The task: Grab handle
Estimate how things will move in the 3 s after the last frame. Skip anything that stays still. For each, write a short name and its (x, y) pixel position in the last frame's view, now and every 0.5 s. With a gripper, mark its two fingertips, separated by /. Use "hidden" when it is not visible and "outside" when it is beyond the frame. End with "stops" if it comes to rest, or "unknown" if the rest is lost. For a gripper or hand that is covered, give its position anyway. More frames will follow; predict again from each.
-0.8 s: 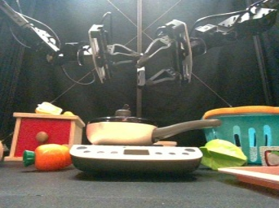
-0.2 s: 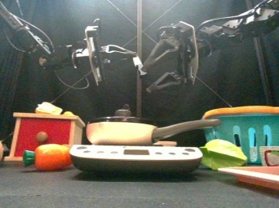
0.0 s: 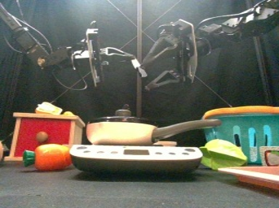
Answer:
small white strap: (139, 68) (139, 51) (141, 50) (140, 50) (141, 52) (143, 53) (146, 52)
left gripper: (135, 56)/(134, 59) (130, 43)/(129, 46) (131, 43)/(130, 45) (130, 43)/(129, 46) (130, 46)/(129, 48) (130, 49)/(129, 51) (129, 51)/(128, 53)
right gripper: (140, 67)/(145, 88) (146, 50)/(151, 70) (146, 46)/(150, 67) (146, 45)/(150, 66) (147, 50)/(152, 62) (153, 52)/(157, 57) (160, 49)/(163, 53)

